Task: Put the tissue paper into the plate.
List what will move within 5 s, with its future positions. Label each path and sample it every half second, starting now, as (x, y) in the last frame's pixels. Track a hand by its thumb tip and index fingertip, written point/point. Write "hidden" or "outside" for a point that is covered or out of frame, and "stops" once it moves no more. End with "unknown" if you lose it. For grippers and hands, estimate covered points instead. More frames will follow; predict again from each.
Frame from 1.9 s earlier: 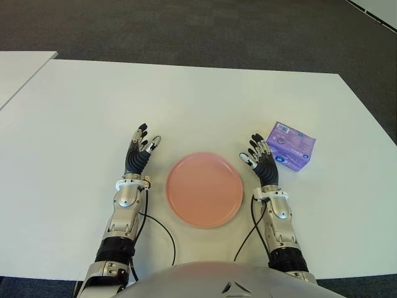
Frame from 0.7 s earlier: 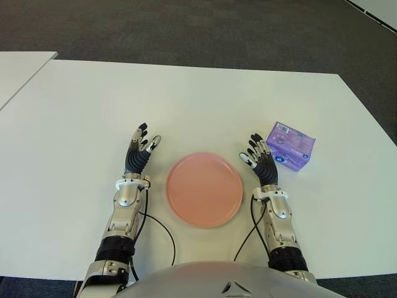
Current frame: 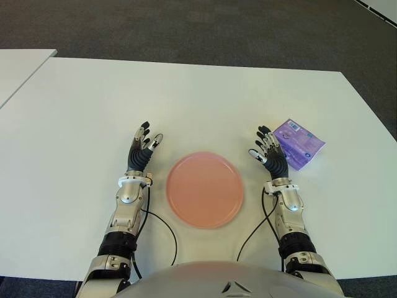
right robot hand: (250, 151)/(259, 127) (267, 106)/(283, 73) (286, 88)/(311, 41) (290, 88)/(320, 35) (283, 105)/(306, 59) (277, 122)/(291, 82) (272, 138)/(279, 104) (271, 151)/(278, 121) (275, 150)/(283, 121) (281, 140)/(292, 110) (283, 133)/(298, 102)

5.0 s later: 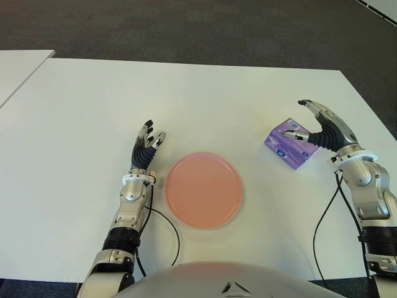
purple tissue pack: (294, 143) (294, 143) (294, 143) (291, 142) (288, 140) (286, 139) (292, 138) (293, 138) stops
right robot hand: (283, 133)/(298, 102) (290, 129)/(307, 99) (287, 136)/(302, 106) (279, 144)/(291, 114) (270, 153)/(279, 122) (265, 156)/(273, 127) (269, 153)/(279, 125) (278, 146)/(292, 117) (284, 137)/(301, 109) (286, 133)/(305, 104) (281, 133)/(299, 106)

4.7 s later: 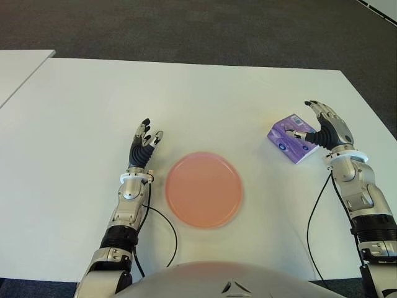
purple tissue pack: (295, 138) (295, 138) (296, 138) (294, 138) (295, 138) (298, 142) (305, 148) stops
right robot hand: (286, 132)/(305, 102) (278, 135)/(295, 108) (270, 138)/(284, 114) (267, 140)/(281, 116) (267, 141)/(281, 117) (274, 146)/(287, 119) (288, 154)/(301, 123) (296, 151)/(314, 116) (295, 154)/(315, 120) (294, 160)/(313, 126) (293, 162)/(310, 129)

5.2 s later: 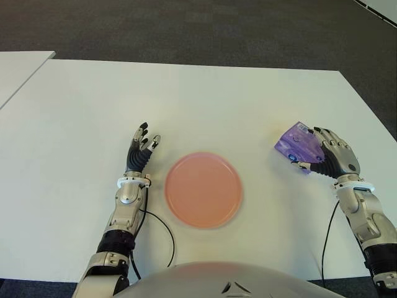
purple tissue pack: (303, 147) (303, 146) (303, 145) (302, 144) (301, 143) (297, 142) (292, 142) (292, 142) (292, 142) (288, 143) (283, 144)
right robot hand: (292, 163)/(308, 130) (289, 160)/(306, 130) (288, 157)/(303, 129) (287, 154)/(303, 127) (286, 152)/(302, 125) (280, 153)/(296, 126) (275, 154)/(291, 126) (273, 154)/(290, 127) (273, 154)/(290, 127) (271, 152)/(288, 128) (267, 153)/(283, 129)

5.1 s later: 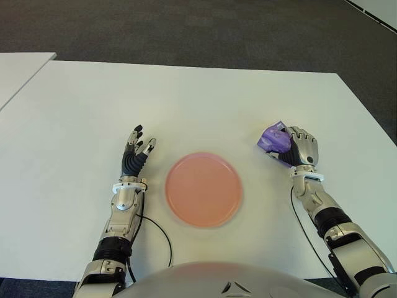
purple tissue pack: (282, 144) (280, 145) (277, 145) (276, 145) (279, 129) (272, 107) (249, 111) (214, 144) (196, 169) (194, 179) (197, 179)
right robot hand: (267, 153)/(282, 129) (265, 153)/(280, 130) (262, 153)/(277, 130) (261, 152)/(278, 131) (262, 135)/(286, 116) (251, 117)/(284, 93) (228, 126)/(257, 92) (203, 167)/(214, 126) (190, 194)/(189, 150) (190, 201)/(184, 161) (190, 199)/(185, 161)

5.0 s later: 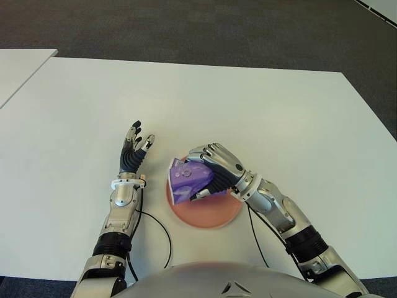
purple tissue pack: (197, 179) (199, 177) (202, 176) (208, 180) (216, 186) (219, 190) (219, 193) stops
right robot hand: (190, 199)/(185, 161) (192, 196)/(188, 159) (194, 194)/(191, 158) (202, 197)/(195, 162) (213, 204)/(199, 168) (218, 208)/(200, 172) (218, 210)/(199, 174) (219, 213)/(198, 175) (220, 214)/(198, 173) (224, 205)/(203, 163) (233, 168)/(220, 127)

